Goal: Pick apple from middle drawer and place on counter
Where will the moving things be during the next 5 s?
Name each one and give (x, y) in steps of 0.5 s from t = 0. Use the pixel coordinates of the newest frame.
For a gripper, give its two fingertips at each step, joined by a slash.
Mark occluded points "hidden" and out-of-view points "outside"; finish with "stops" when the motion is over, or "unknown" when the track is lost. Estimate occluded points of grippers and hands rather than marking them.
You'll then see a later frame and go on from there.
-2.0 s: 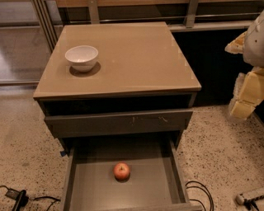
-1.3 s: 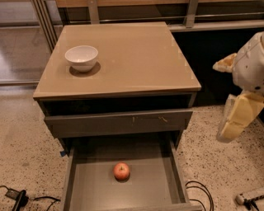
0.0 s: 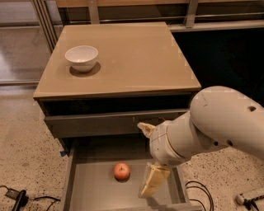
robot gripper: (138, 125)/(142, 196) (137, 128)/(141, 195) (136, 133)/(141, 193) (134, 137)/(138, 192) (131, 141)/(135, 192) (129, 145)/(132, 191) (127, 146)/(130, 192) (123, 150)/(128, 193) (121, 152)/(127, 194) (119, 154)/(124, 193) (117, 156)/(121, 191)

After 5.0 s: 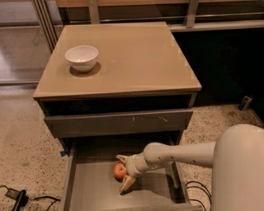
red apple: (122, 171) (121, 172) (121, 173) (122, 172) (124, 169) (134, 160) (144, 151) (156, 135) (155, 134) (156, 110) (157, 87)
robot gripper: (117, 156)/(121, 191) (116, 161)/(118, 186) (116, 163)/(118, 185) (117, 162)/(118, 184) (118, 160)/(120, 181) (128, 150)/(130, 173) (137, 139)/(140, 164) (148, 124)/(150, 149) (147, 122)/(149, 147) (148, 98)/(151, 124) (148, 74)/(153, 101)

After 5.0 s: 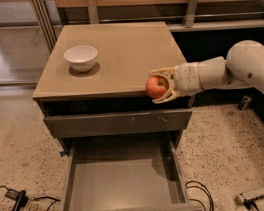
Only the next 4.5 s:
red apple: (157, 87) (158, 76) (156, 71) (150, 67) (143, 62) stops
robot gripper: (148, 74)/(153, 101) (149, 62)/(154, 91) (147, 57)/(153, 87) (140, 55)/(147, 81) (133, 52)/(142, 75) (132, 54)/(142, 77) (132, 54)/(142, 77) (132, 51)/(145, 78) (133, 43)/(151, 84) (134, 38)/(156, 87)

